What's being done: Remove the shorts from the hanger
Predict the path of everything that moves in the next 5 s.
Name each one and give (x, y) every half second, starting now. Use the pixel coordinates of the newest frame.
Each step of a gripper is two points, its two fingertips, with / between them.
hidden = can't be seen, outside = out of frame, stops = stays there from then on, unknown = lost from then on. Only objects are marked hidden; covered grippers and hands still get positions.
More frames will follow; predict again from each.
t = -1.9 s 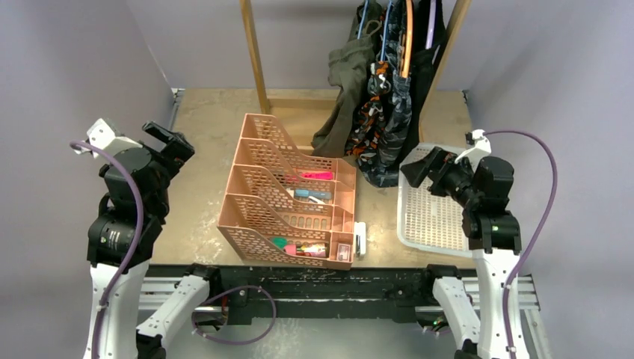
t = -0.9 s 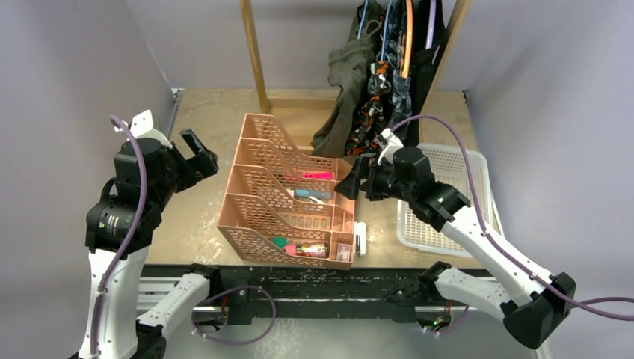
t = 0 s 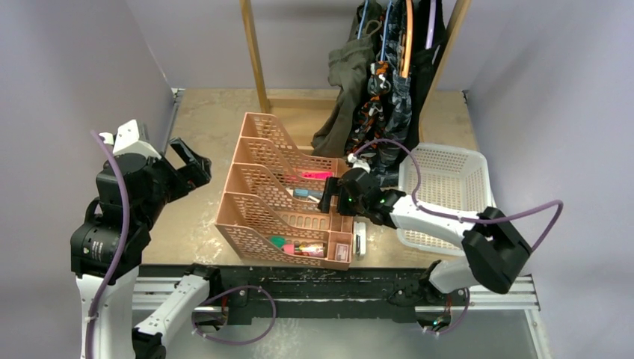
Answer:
peach plastic desk organizer: (284, 193) (276, 191) (260, 193) (244, 194) (229, 195) (216, 195) (206, 195) (203, 183) (201, 179) (198, 176) (196, 175)
robot's left gripper: (174, 175)/(208, 160) (172, 176)/(206, 160) (179, 176)/(212, 160) (213, 188)/(243, 178) (201, 204)/(234, 191) (184, 188)/(219, 175) (174, 173)/(209, 164) (163, 147)/(196, 137) (150, 151)/(187, 134) (184, 167)/(217, 152) (258, 168)/(287, 164)
robot's right gripper: (319, 206)/(344, 208) (300, 209)/(325, 206) (263, 213)/(288, 206) (288, 212)/(312, 205) (275, 252)/(297, 242) (239, 237)/(263, 227) (259, 233)/(283, 222) (263, 249)/(287, 240) (236, 252)/(259, 238) (259, 233)/(286, 222) (320, 212)/(350, 217)

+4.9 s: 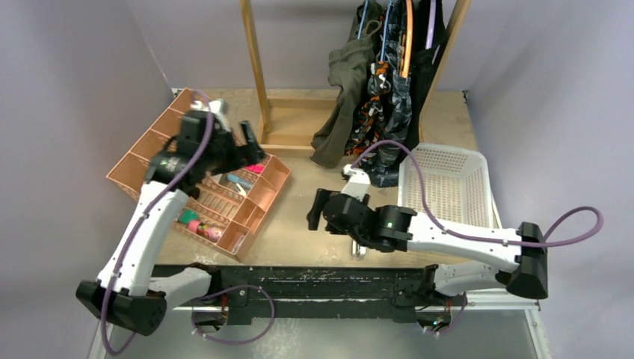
peach plastic desk organizer: (196, 176) (194, 174) (189, 173) (173, 173) (173, 173) (168, 172) stops
white stapler: (360, 239) (360, 239) (360, 239) (360, 239) (360, 239) (360, 239) (360, 239) (360, 239) (357, 239) (315, 230) (261, 218)
robot's left gripper: (236, 164)/(265, 156) (291, 187)/(319, 185) (279, 182)/(306, 182) (268, 178)/(295, 177) (259, 204)/(289, 205) (236, 198)/(266, 196) (234, 197)/(264, 193) (252, 192)/(281, 186) (234, 187)/(264, 179) (210, 183)/(241, 170) (205, 190)/(236, 175)
robot's right gripper: (309, 215)/(339, 217) (343, 204)/(372, 212) (351, 208)/(380, 218) (352, 211)/(380, 221) (342, 214)/(371, 220) (342, 211)/(371, 218) (346, 215)/(376, 220) (334, 230)/(362, 233) (338, 237)/(367, 238) (257, 216)/(284, 212) (283, 196)/(313, 194)

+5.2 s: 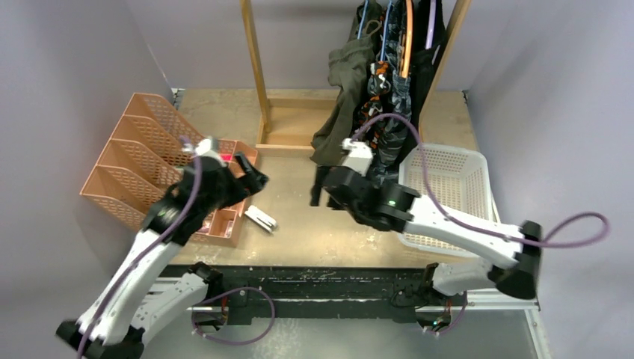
white stapler: (261, 218) (261, 218) (251, 226) stops
robot's left gripper: (240, 191)/(267, 178) (292, 205)/(319, 198) (260, 223)/(288, 215) (272, 208)/(301, 200) (268, 204)/(297, 195) (266, 204)/(294, 195) (263, 205)/(291, 196) (247, 200)/(277, 188) (243, 202)/(273, 190) stops
robot's right gripper: (313, 190)/(344, 191) (356, 198)/(385, 203) (377, 187)/(410, 194) (403, 143)/(436, 155) (430, 59)/(463, 71) (424, 49)/(445, 55) (415, 50)/(440, 56) (394, 46)/(422, 44) (337, 55)/(362, 52) (350, 52)/(372, 50) (356, 49)/(358, 49)

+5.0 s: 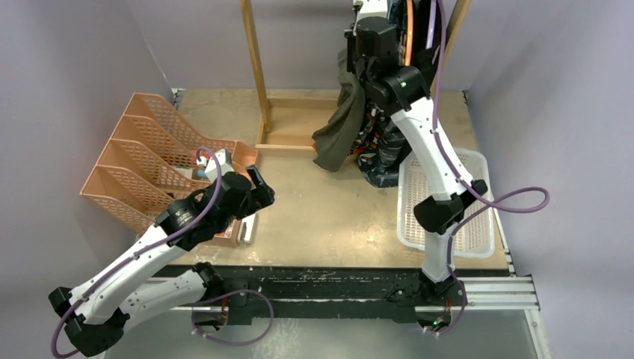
olive green shorts: (348, 93) (349, 97) (344, 117) (338, 161) (345, 197) (343, 201) (343, 203) (342, 203) (339, 200) (326, 196) (325, 196)
light blue wire hanger: hidden (355, 19) (341, 49) (329, 113) (328, 157) (321, 165) (320, 166) (317, 168) (311, 166) (298, 164) (297, 164)
robot's left gripper: (243, 204)/(272, 191) (243, 206)/(272, 193) (235, 200)/(264, 185) (242, 193)/(266, 177) (287, 180)/(308, 167) (317, 167)/(333, 157) (325, 161)/(331, 157) (333, 170)/(336, 167) (331, 168)/(332, 167) (314, 168)/(315, 167) (311, 169)/(312, 169)
robot's right gripper: (356, 48)/(358, 48) (361, 38)/(363, 37) (345, 74)/(347, 73) (353, 143)/(355, 142) (345, 188)/(346, 188) (336, 194)/(337, 193) (331, 198)/(332, 198) (329, 198)/(330, 197) (326, 199)/(327, 199) (325, 186)/(334, 180) (309, 188)/(317, 184)

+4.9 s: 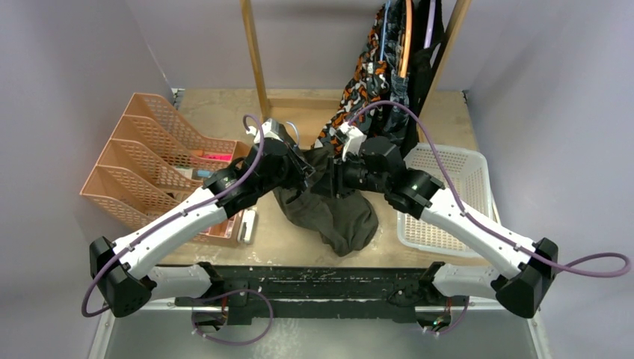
light blue wire hanger: (297, 164) (296, 165) (294, 167) (294, 167) (293, 167) (292, 169) (296, 167) (295, 166) (288, 193) (284, 201) (279, 210)
robot's left gripper: (311, 169)/(313, 169) (309, 168)/(310, 168) (307, 169)/(308, 168) (307, 168)/(308, 168) (308, 168)/(309, 167) (302, 172)/(303, 171) (301, 158)/(302, 157) (302, 145)/(303, 145) (295, 180)/(296, 179) (293, 190)/(294, 189) (295, 200)/(296, 200)
robot's right gripper: (312, 189)/(319, 185) (311, 186)/(311, 186) (316, 196)/(316, 196) (304, 200)/(309, 198) (309, 198)/(309, 198) (326, 197)/(326, 197) (325, 214)/(325, 214) (332, 227)/(332, 227) (321, 208)/(325, 207) (318, 192)/(325, 190) (287, 174)/(295, 169)

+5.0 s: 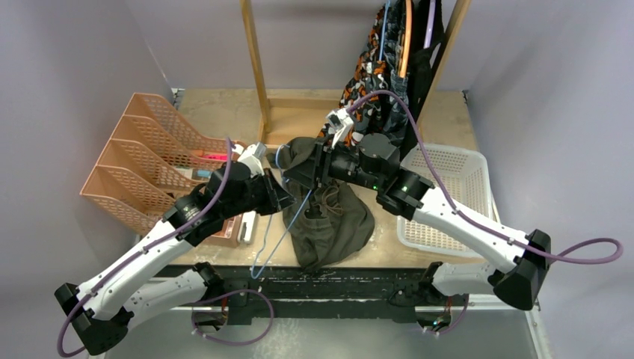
light blue wire hanger: (278, 210) (279, 210) (280, 210) (282, 209) (282, 209) (288, 208) (291, 206) (294, 192) (283, 186) (271, 158) (283, 92)
robot's left gripper: (295, 200)/(296, 200) (299, 201)/(300, 200) (300, 199)/(301, 199) (302, 196)/(303, 196) (304, 196)/(304, 196) (305, 198)/(306, 198) (305, 199)/(305, 199) (293, 204)/(305, 202) (287, 206)/(288, 205) (272, 178)/(273, 178) (286, 114)/(287, 114)
robot's right gripper: (285, 172)/(293, 167) (277, 175)/(281, 170) (277, 172)/(282, 166) (279, 168)/(283, 163) (284, 165)/(285, 164) (280, 166)/(286, 161) (280, 164)/(280, 164) (296, 146)/(296, 146) (290, 146)/(290, 146) (290, 143)/(306, 135) (342, 145)/(361, 139)

